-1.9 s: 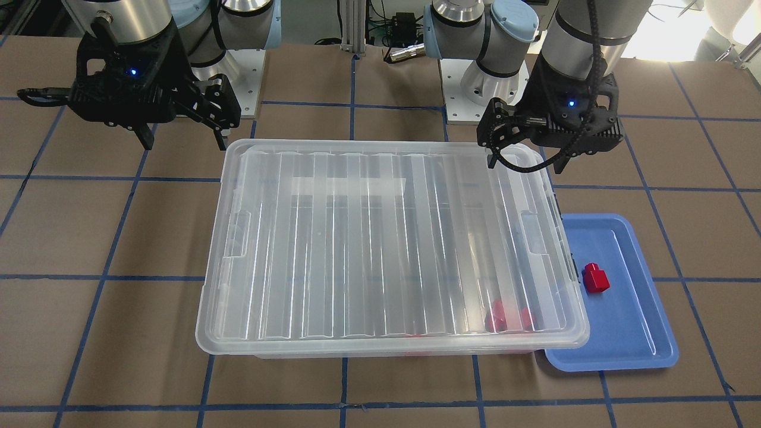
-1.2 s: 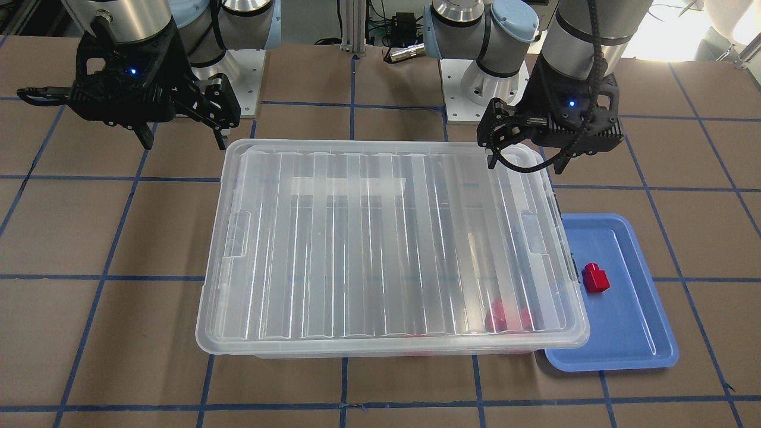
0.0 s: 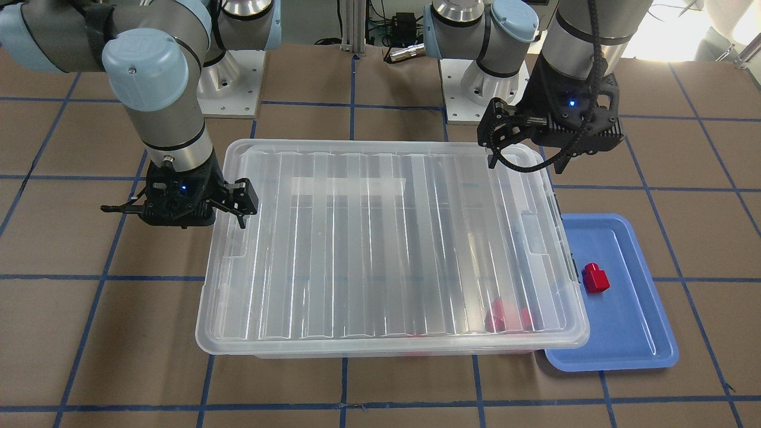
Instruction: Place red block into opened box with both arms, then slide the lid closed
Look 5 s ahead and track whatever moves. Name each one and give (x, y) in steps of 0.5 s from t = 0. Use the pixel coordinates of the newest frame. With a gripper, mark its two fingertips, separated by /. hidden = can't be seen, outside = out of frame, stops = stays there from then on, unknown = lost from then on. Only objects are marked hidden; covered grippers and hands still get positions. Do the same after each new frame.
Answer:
clear plastic lid: (388, 243) (359, 244) (330, 245) (295, 244) (275, 243) (260, 241) stops
red block: (596, 278) (596, 278) (596, 278) (596, 278) (596, 278) (596, 278) (596, 278) (596, 278) (609, 277) (636, 274) (618, 264)
robot's left gripper: (552, 171)/(492, 166) (562, 169)/(501, 165) (585, 185)/(526, 180) (649, 218)/(596, 210) (657, 243)/(610, 236) (647, 272)/(606, 266) (623, 279)/(585, 275) (613, 281)/(581, 278) (604, 281)/(588, 280) (640, 281)/(623, 279) (614, 257)/(594, 254)
robot's right gripper: (241, 223)/(188, 223) (218, 239)/(165, 237) (173, 243)/(117, 241) (133, 242)/(76, 239) (99, 236)/(38, 232) (92, 227)/(30, 223) (141, 192)/(79, 191) (212, 143)/(147, 145) (217, 138)/(152, 141) stops

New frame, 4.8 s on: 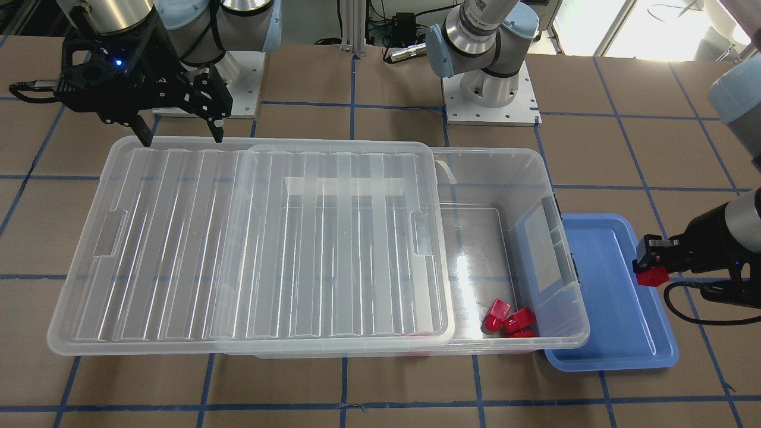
clear plastic lid: (260, 241) (260, 241) (260, 241) (260, 241) (260, 241) (260, 241) (261, 241) (262, 241) (263, 241) (310, 242) (361, 242)
red block: (650, 272) (582, 254) (513, 236) (496, 237) (483, 238) (478, 240) stops
robot's left gripper: (648, 270)/(629, 268) (560, 243)/(541, 242) (516, 233)/(498, 233) (496, 235)/(479, 236) (487, 235)/(472, 235) (497, 235)/(467, 235) (524, 224)/(478, 224) (538, 184)/(481, 182) (550, 163)/(490, 161) stops
robot's right gripper: (217, 138)/(153, 141) (217, 138)/(153, 142) (217, 139)/(153, 142) (173, 148)/(107, 148) (73, 147)/(5, 149) (43, 139)/outside (54, 170)/outside (71, 208)/(16, 212) (87, 212)/(34, 217) (132, 220)/(78, 225) (190, 224)/(137, 227)

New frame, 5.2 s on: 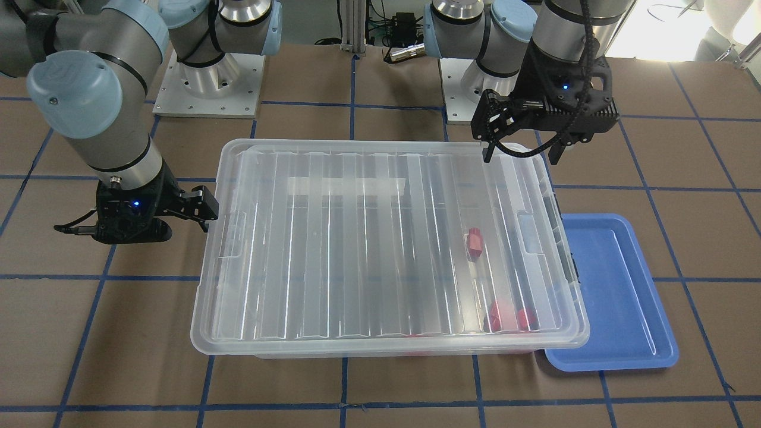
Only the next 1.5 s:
robot's right gripper: (205, 226)/(151, 229) (199, 227)/(141, 230) (219, 174)/(152, 177) (232, 159)/(163, 162)

